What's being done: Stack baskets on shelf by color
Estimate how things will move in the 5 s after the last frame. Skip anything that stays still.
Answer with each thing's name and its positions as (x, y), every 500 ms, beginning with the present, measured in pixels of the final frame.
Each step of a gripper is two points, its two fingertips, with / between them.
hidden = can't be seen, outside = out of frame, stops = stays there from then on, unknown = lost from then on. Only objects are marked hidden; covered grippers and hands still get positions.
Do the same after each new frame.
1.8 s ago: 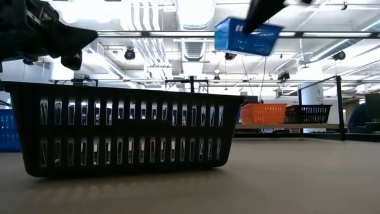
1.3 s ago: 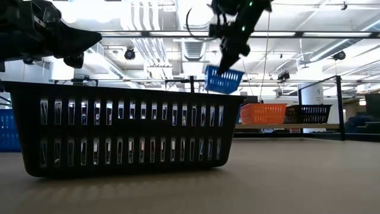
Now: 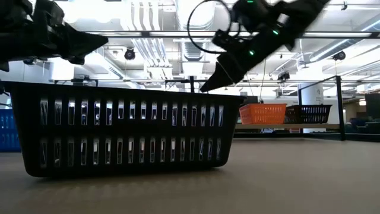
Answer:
orange plastic basket: hidden hidden hidden hidden (244, 23) (252, 46) (265, 84) (261, 98) (261, 111) stops
robot's left gripper: (108, 44)/(108, 44) (140, 80)/(140, 80) (155, 120)/(154, 123) (135, 125)/(135, 125) (191, 23)/(191, 23) (264, 47)/(264, 47) (260, 84)/(260, 84) (256, 87)/(258, 87) (248, 72)/(250, 72) (194, 60)/(195, 59) (130, 79)/(130, 74)
robot's right gripper: (203, 89)/(204, 88) (236, 100)/(237, 99) (263, 111)/(264, 111) (272, 99)/(272, 100) (310, 125)/(311, 125) (314, 111)/(314, 112) (315, 123)/(315, 123) (313, 121)/(313, 121) (312, 121)/(313, 121) (298, 131)/(299, 131) (281, 98)/(263, 93)

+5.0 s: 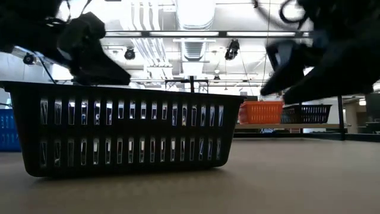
black plastic basket: (123, 129) (127, 127) (142, 117) (238, 101) (287, 88) (298, 98) (304, 109) (304, 112) (304, 112) (304, 112) hidden
black plastic basket: hidden hidden hidden (97, 130) (97, 130) (97, 130) (97, 130) (97, 130) (97, 130) (97, 130) (108, 127)
robot's left gripper: (130, 79)/(130, 74) (133, 107)/(134, 104) (141, 115)/(142, 113) (143, 110)/(145, 107) (157, 75)/(160, 72) (163, 73)/(167, 72) (164, 73)/(167, 72) (163, 74)/(166, 73) (129, 81)/(135, 80) (103, 121)/(109, 120) (103, 140)/(105, 141)
robot's right gripper: (281, 98)/(263, 93) (247, 98)/(224, 79) (226, 137)/(214, 130) (280, 99)/(280, 99) (289, 85)/(289, 85) (311, 98)/(311, 98) (310, 96)/(306, 96) (268, 71)/(268, 73) (264, 93)/(264, 94) (255, 128)/(255, 127) (258, 141)/(258, 141)

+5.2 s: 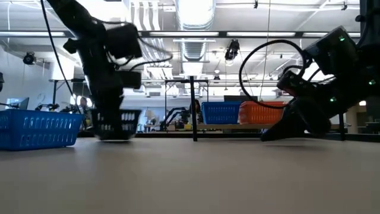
black plastic basket: (115, 124) (191, 95) (237, 113) (282, 131) (282, 131) (283, 131) (291, 118) (307, 84) (291, 75) (296, 93) (302, 110)
robot's left gripper: (122, 131)/(122, 131) (199, 75)/(199, 75) (282, 94)/(282, 93) (287, 95)/(288, 85) (212, 101)/(216, 98) (195, 115)/(199, 110) (195, 115)/(198, 111) (195, 114)/(198, 110) (199, 107)/(203, 102) stops
robot's right gripper: (262, 137)/(262, 137) (302, 127)/(301, 127) (349, 90)/(347, 91) outside/(379, 84) (314, 54)/(311, 58) (272, 94)/(270, 97) (274, 137)/(274, 135) (308, 83)/(307, 83) (300, 68)/(300, 68) (305, 89)/(305, 89) (302, 93)/(298, 92)

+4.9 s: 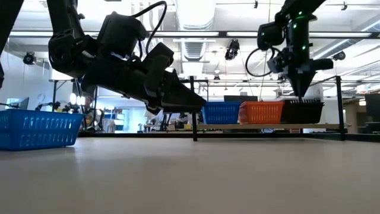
black plastic basket: (302, 112) (302, 112) (302, 112) (302, 112) (301, 112) (300, 112) (299, 112) (297, 112) stops
black plastic basket: (302, 109) (302, 111) (302, 111) (302, 111) (301, 111) (300, 111) (299, 110) (297, 110) stops
black plastic basket: (302, 114) (302, 114) (302, 114) (302, 114) (301, 114) (300, 114) (299, 114) (297, 114) stops
robot's left gripper: (200, 105)/(204, 101) (208, 90)/(211, 86) (207, 76)/(209, 72) (208, 76)/(211, 70) (208, 76)/(211, 70) (209, 76)/(211, 69) (209, 75)/(211, 68) (207, 75)/(210, 69) (138, 78)/(139, 73) (59, 95)/(66, 89) (47, 104)/(53, 104)
robot's right gripper: (301, 96)/(298, 95) (277, 79)/(277, 80) (280, 71)/(281, 70) (288, 101)/(288, 101) (274, 105)/(274, 105) (283, 104)/(283, 104) (277, 105)/(277, 105) (271, 86)/(271, 86) (256, 71)/(256, 71) (266, 90)/(266, 90) (259, 84)/(259, 84)

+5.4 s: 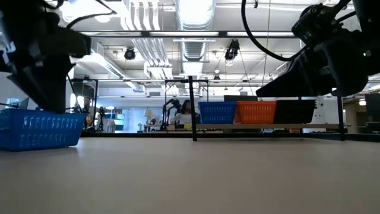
blue plastic basket: (40, 130) (88, 122) (224, 18) (221, 75) (217, 94) (216, 100) (217, 105) (217, 109) hidden hidden hidden
robot's left gripper: (53, 110)/(61, 108) (92, 110)/(92, 110) outside (223, 76)/(223, 76) (216, 86)/(216, 86) (220, 65)/(222, 66) (135, 66)/(135, 68) outside outside outside (214, 78)/(214, 78)
robot's right gripper: (259, 93)/(259, 93) (264, 105)/(264, 105) (299, 140)/(299, 140) (288, 143)/(288, 143) (289, 139)/(289, 139) (288, 138)/(288, 138) (275, 146)/(275, 146) (244, 127)/(245, 124) (240, 123)/(242, 120) (272, 116)/(271, 113) (319, 76)/(314, 75)

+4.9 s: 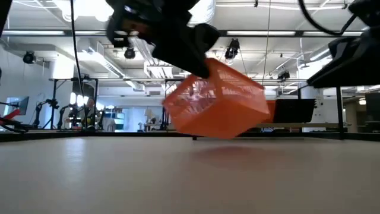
orange plastic basket: (216, 100) (223, 112) (227, 119) (228, 112) (244, 84) (259, 62) (252, 77) (254, 88) (256, 99) (258, 108) (258, 108)
robot's left gripper: (206, 73)/(206, 73) (216, 95)/(216, 95) (206, 103)/(206, 103) (206, 91)/(196, 94) (194, 82)/(190, 88) (177, 56)/(179, 55) (177, 66)/(179, 65) (179, 72)/(181, 72) stops
robot's right gripper: (315, 85)/(310, 84) (302, 100)/(292, 93) (276, 118)/(264, 109) (270, 131)/(269, 131) (265, 84)/(265, 84) (257, 51)/(257, 51) (245, 72)/(245, 72) (252, 98)/(252, 98) (252, 93)/(250, 91) (254, 98)/(250, 97) (251, 103)/(250, 103)

